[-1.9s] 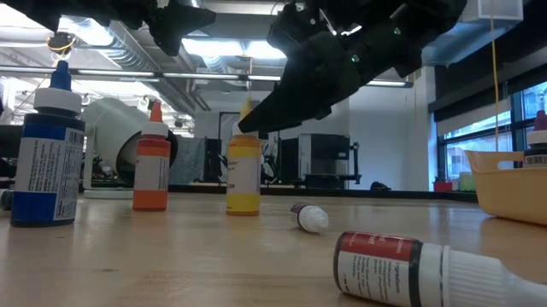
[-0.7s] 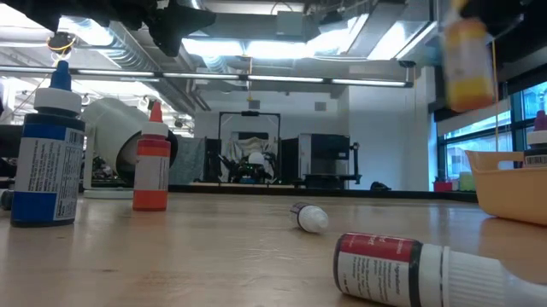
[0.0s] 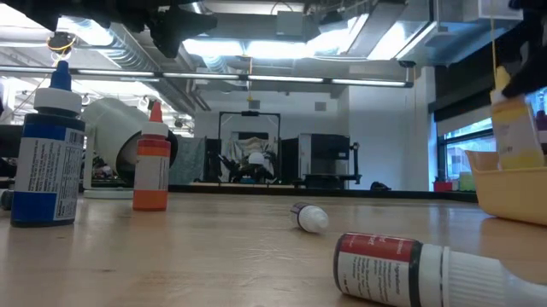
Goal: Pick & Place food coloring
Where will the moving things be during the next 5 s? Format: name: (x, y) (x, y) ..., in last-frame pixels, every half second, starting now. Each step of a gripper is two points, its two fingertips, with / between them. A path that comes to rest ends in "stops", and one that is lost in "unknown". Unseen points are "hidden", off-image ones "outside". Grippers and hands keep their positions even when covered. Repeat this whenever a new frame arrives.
yellow food coloring bottle: (516, 130) (497, 157) (515, 165) (523, 170) stops
robot's right gripper: (503, 92)/(497, 97) (489, 118)/(486, 121) (506, 132)/(500, 134) (506, 133)/(499, 135) (511, 137)/(504, 138) (500, 124)/(494, 126) (477, 11)/(467, 24) outside outside/(307, 4) (313, 131)/(279, 131) (329, 176)/(279, 162)

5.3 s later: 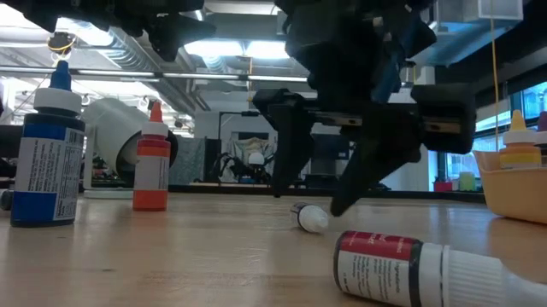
small dark bottle with white cap: (309, 217) (311, 218) (320, 219) (339, 200) (377, 166) (499, 75) hidden hidden hidden hidden hidden
robot's right gripper: (332, 208)/(278, 191) (345, 232)/(284, 213) (342, 234)/(301, 222) (338, 232)/(319, 227) (378, 169)/(360, 171) (512, 81)/(493, 90) outside outside outside outside outside

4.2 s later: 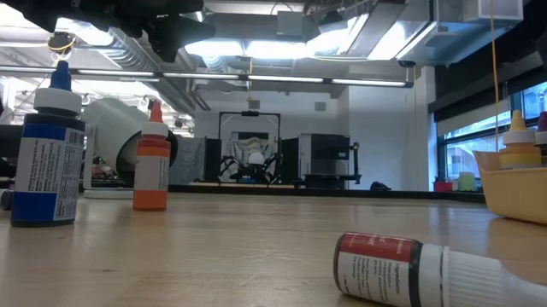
orange-red food coloring bottle: (152, 163) (152, 163) (152, 163) (152, 163) (152, 163) (152, 163) (152, 163) (152, 163) (152, 163) (152, 163) (184, 123)
robot's left gripper: (215, 31)/(203, 9) (215, 31)/(203, 9) (216, 24)/outside (215, 27)/(203, 1) (194, 84)/(180, 68) (180, 107)/(164, 96) (174, 149)/(157, 146) (172, 152)/(155, 149) (175, 149)/(159, 145) (177, 145)/(164, 141) (185, 133)/(178, 130)
robot's right gripper: outside outside outside (377, 15)/(358, 26) (357, 37)/(342, 46) (357, 39)/(342, 47) (358, 40)/(343, 48) stops

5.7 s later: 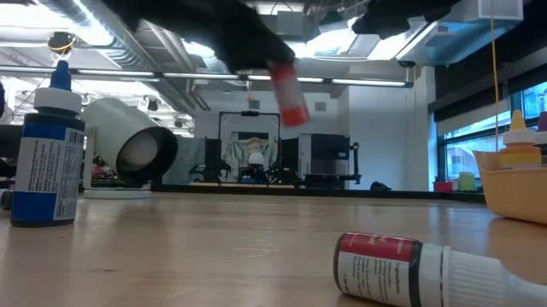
orange-red food coloring bottle: (285, 83) (303, 112) (321, 141) (339, 170) stops
robot's left gripper: (297, 66)/(299, 61) (358, 115)/(364, 113) (356, 142)/(362, 141) (352, 149)/(358, 147) (352, 149)/(358, 147) (344, 110)/(352, 105) (275, 46)/(277, 31) (233, 30)/(225, 9) stops
robot's right gripper: (368, 18)/(354, 29) (383, 33)/(367, 44) (386, 38)/(370, 48) (387, 39)/(371, 50) (387, 40)/(371, 50) (388, 41)/(372, 51) (377, 50)/(362, 60) (357, 54)/(346, 62) (349, 53)/(337, 63) (341, 95)/(338, 103) (340, 120)/(336, 126)

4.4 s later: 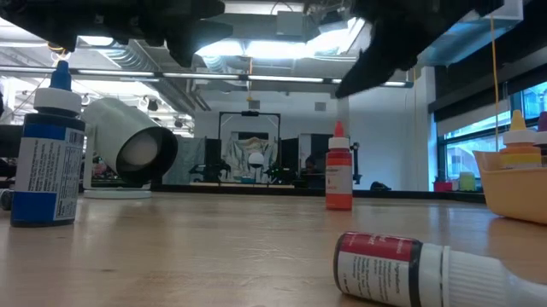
orange-red food coloring bottle: (339, 170) (339, 170) (339, 170) (339, 170) (424, 116) (510, 62) hidden hidden hidden hidden hidden
robot's right gripper: (341, 85)/(337, 94) (340, 108)/(336, 116) (336, 145)/(332, 147) (335, 146)/(333, 147) (355, 80)/(350, 87) (526, 6)/(508, 27) outside outside outside outside outside

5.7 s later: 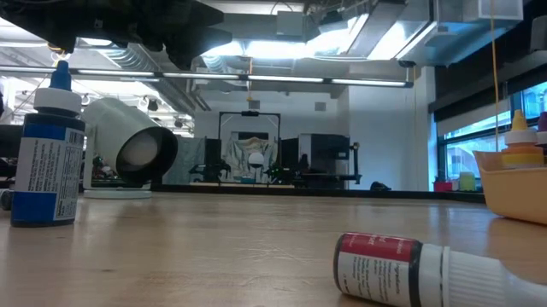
yellow food coloring bottle: (523, 170) (523, 170) (523, 170) (523, 170) (523, 170) (522, 169) (520, 169) (518, 169) (518, 169) (515, 169) (508, 169)
robot's right gripper: outside outside outside outside outside/(543, 137) outside/(539, 165) outside/(541, 182) outside outside outside/(540, 173) (514, 103)/(501, 101)

